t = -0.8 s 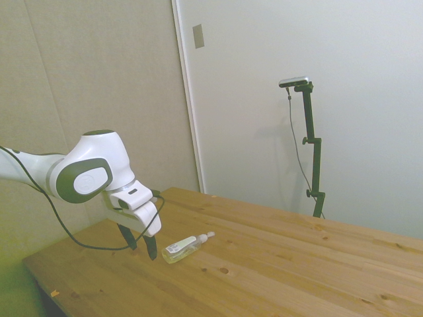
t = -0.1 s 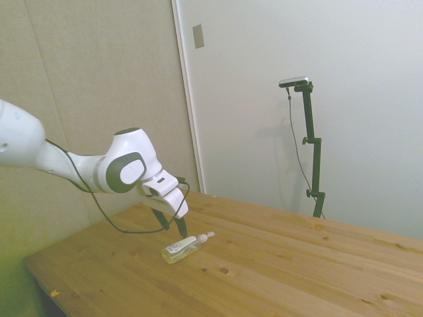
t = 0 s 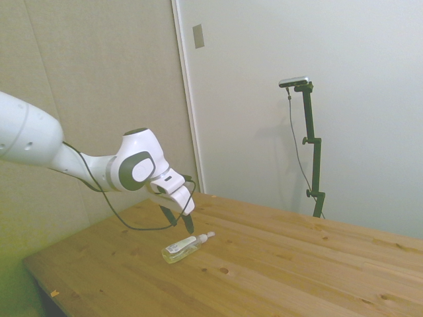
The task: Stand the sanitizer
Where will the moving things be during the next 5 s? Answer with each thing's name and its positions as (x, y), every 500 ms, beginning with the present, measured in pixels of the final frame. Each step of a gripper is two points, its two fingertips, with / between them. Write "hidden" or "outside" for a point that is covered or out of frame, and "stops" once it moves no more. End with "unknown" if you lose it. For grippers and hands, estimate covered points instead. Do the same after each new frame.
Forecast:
clear sanitizer pump bottle: (185, 248) (185, 248) (185, 248) (185, 248) (186, 249) (189, 242) (197, 232) (206, 223) (210, 215) (215, 212) (219, 215)
gripper: (194, 229)/(180, 222) (211, 232)/(198, 225) (214, 241)/(202, 233) (214, 241)/(206, 235) (212, 239)/(209, 237) (212, 233)/(212, 232) (214, 208)/(214, 207) (213, 198)/(213, 198) (209, 190)/(209, 190) (213, 187)/(213, 187) (217, 190)/(217, 190)

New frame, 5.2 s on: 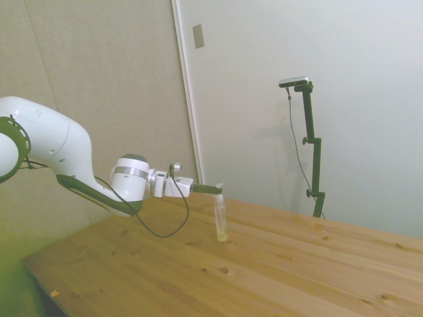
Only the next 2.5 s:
gripper: (218, 191)/(218, 191) (218, 192)/(218, 192) (218, 188)/(217, 187) (214, 200)/(212, 196) (191, 211)/(185, 204) (184, 224)/(175, 218)

